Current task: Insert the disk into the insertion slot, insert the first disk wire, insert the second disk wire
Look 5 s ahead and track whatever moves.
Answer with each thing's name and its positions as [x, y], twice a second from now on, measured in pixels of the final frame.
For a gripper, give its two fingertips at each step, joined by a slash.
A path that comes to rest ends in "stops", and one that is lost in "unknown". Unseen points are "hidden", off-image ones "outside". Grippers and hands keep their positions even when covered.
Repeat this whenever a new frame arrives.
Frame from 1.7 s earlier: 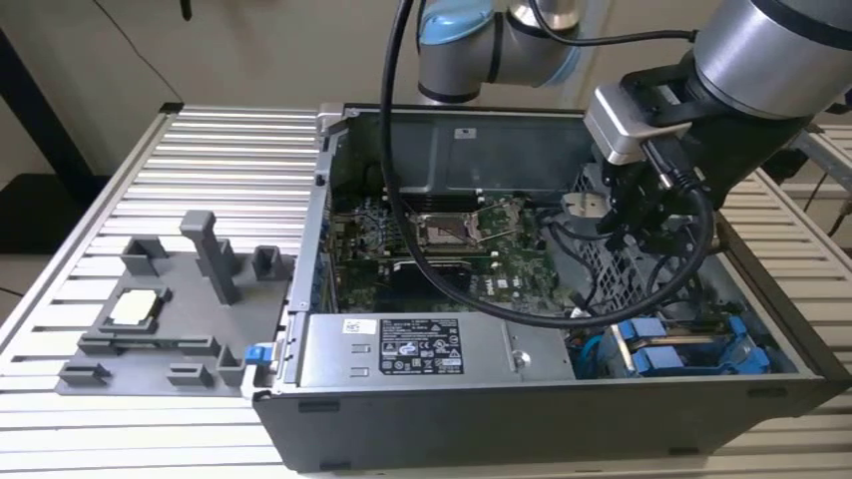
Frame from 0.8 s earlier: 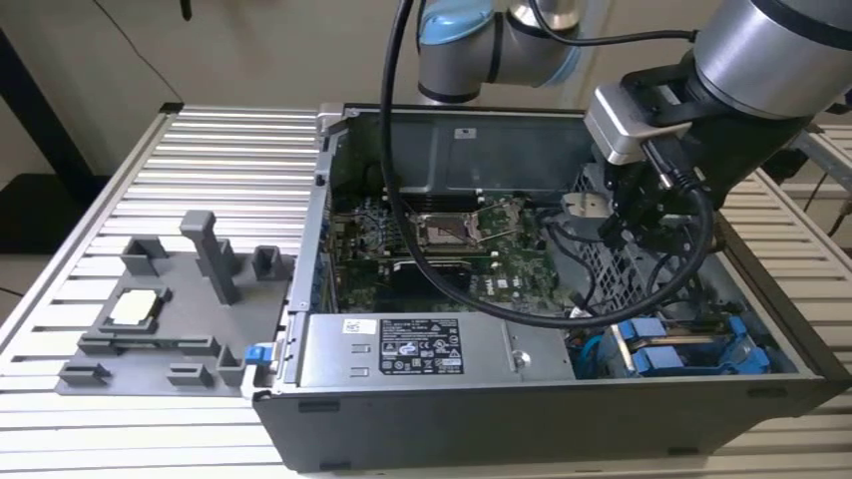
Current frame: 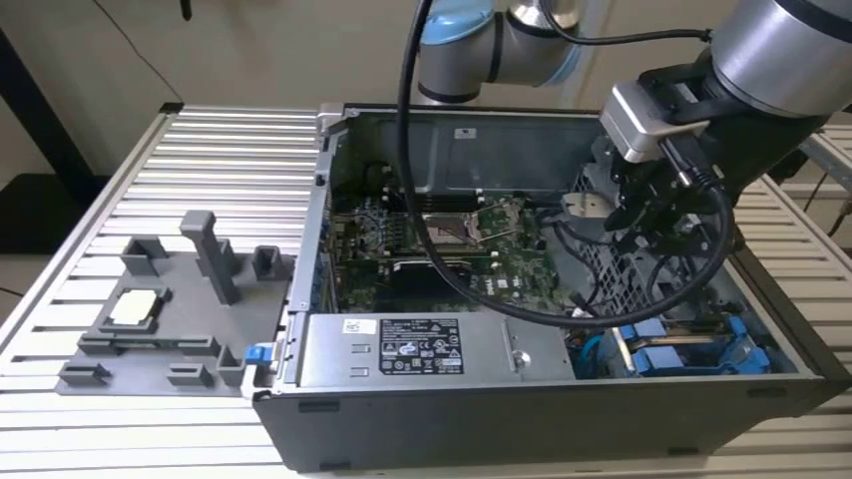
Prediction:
black disk cable with connector: [583, 236] [583, 236] [583, 236] [583, 236] [583, 236] [583, 236] [585, 240] [587, 245] [591, 248] [595, 251] [597, 254]
gripper: [618, 226]/[628, 244] [620, 221]/[630, 239] [618, 225]/[628, 243] [618, 226]/[627, 243] [621, 232]/[624, 237] [621, 233]/[624, 239] [624, 243]/[628, 249] [630, 255]/[633, 260] [634, 260]/[637, 265] [640, 264]/[644, 269] [640, 264]/[644, 269]

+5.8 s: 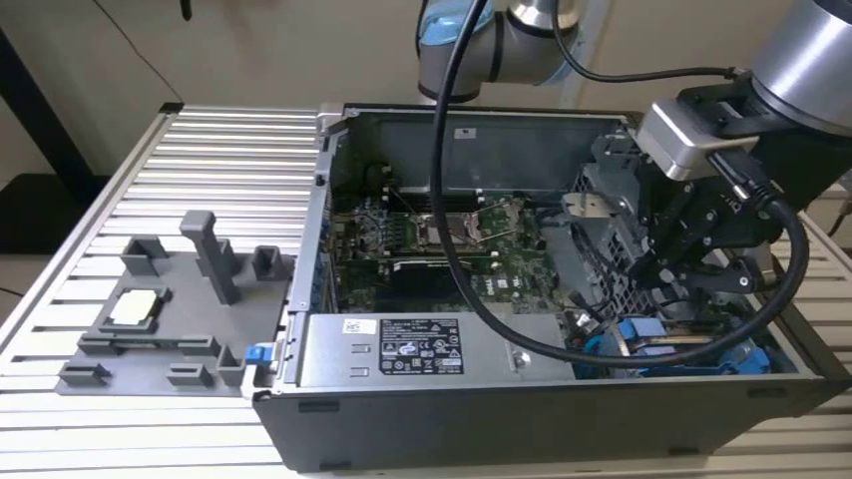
black disk cable with connector: [602, 258] [607, 260] [613, 261] [618, 262] [624, 263] [629, 263] [635, 263] [637, 264] [639, 265] stops
gripper: [647, 274]/[650, 280] [649, 277]/[652, 283] [653, 278]/[657, 283] [664, 283]/[668, 289] [666, 288]/[669, 294] [669, 290]/[672, 296] [674, 295]/[678, 301] [679, 302]/[683, 308] [691, 303]/[695, 309] stops

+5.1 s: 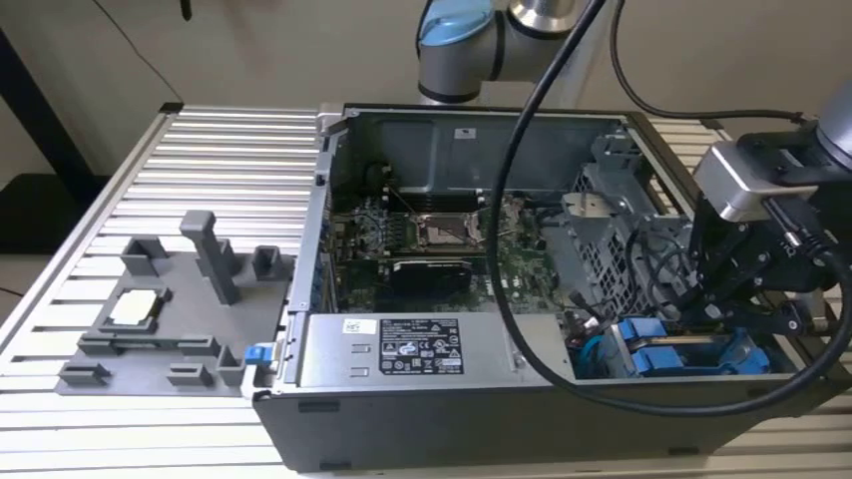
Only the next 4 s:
gripper: [693, 306]/[697, 312] [693, 307]/[697, 313] [694, 308]/[697, 314] [693, 307]/[696, 313] [691, 310]/[695, 315] [688, 307]/[696, 320] [688, 300]/[700, 321] [698, 287]/[711, 308] [710, 272]/[724, 293]

